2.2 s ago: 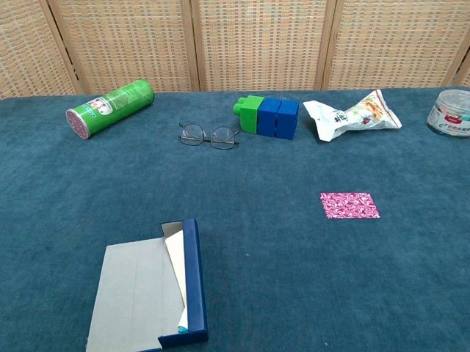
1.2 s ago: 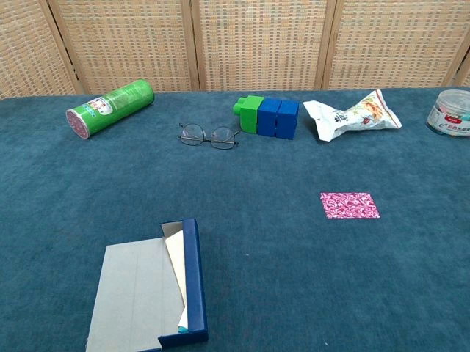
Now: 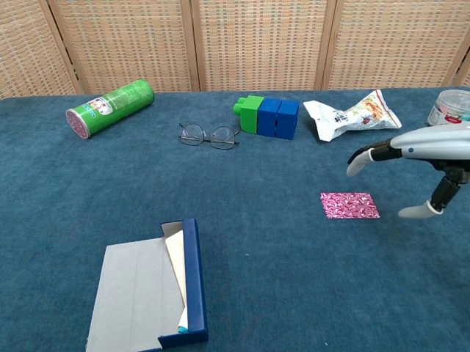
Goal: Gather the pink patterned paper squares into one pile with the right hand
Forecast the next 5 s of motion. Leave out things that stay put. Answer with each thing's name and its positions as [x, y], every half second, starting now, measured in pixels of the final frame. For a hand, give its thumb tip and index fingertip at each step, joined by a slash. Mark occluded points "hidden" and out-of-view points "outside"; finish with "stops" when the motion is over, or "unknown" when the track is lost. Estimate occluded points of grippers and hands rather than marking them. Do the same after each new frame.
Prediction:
pink patterned paper square: [350, 205] [350, 205] [358, 205] [387, 201] [414, 199] [422, 199] stops
pink patterned paper square: [350, 205] [350, 205] [353, 205] [355, 205] [355, 205] [355, 205] [354, 206] [352, 216] [351, 227] [351, 228] [354, 236]
right robot hand: [400, 213]/[350, 174] [405, 237]/[352, 201] [420, 243]/[365, 208] [452, 242]/[396, 206] [469, 237]/[418, 201] [446, 228]/[394, 194] [425, 238]/[372, 205] [427, 256]/[368, 221] [431, 270]/[367, 232] [429, 263]/[367, 225] [437, 278]/[371, 239]

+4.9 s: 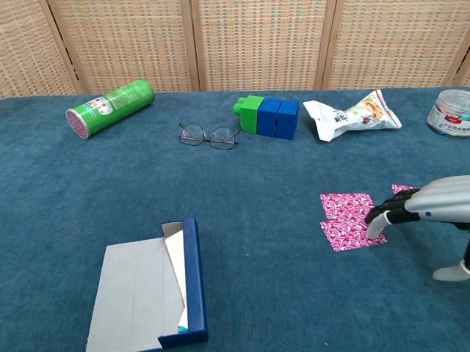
right robot hand: [435, 275]/[370, 237] [440, 277]/[375, 238] [418, 235]/[370, 205] [378, 208]/[348, 182] [367, 214]/[339, 187] [362, 213]/[336, 186] [363, 216]/[338, 188] [366, 214]/[341, 187] [368, 210]/[343, 183] [368, 214]/[342, 186] [367, 214]/[342, 186]

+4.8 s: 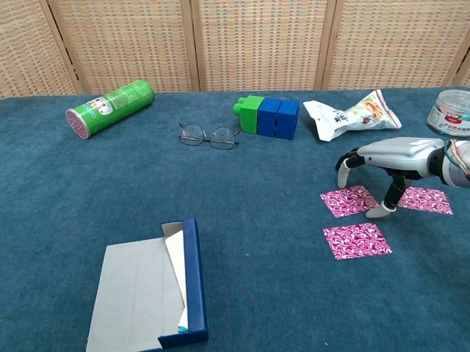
pink patterned paper square: [350, 201] [350, 201] [350, 201] [350, 201] [353, 196] [380, 186] [421, 185] [421, 193] [419, 196] stops
right robot hand: [367, 215]/[342, 186] [366, 213]/[342, 186] [365, 212]/[343, 186] [365, 212]/[343, 186] [368, 205]/[348, 182] [396, 196]/[375, 173] [439, 194]/[417, 171] [443, 201]/[417, 174] [431, 205]/[400, 170] [409, 225]/[379, 191] [389, 241]/[359, 206]

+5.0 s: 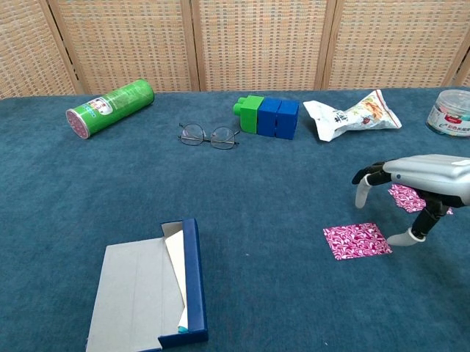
pink patterned paper square: [357, 241] [357, 241] [357, 241] [357, 241] [359, 238] [366, 220] [389, 186] [413, 189] [414, 195] stops
right robot hand: [389, 241]/[359, 206] [381, 253]/[353, 219] [380, 256]/[353, 222] [379, 256]/[354, 223] [380, 251]/[356, 222] [386, 231]/[365, 205] [408, 197]/[387, 172] [431, 199]/[410, 176] [443, 191]/[412, 152] [465, 152]/[443, 106] outside

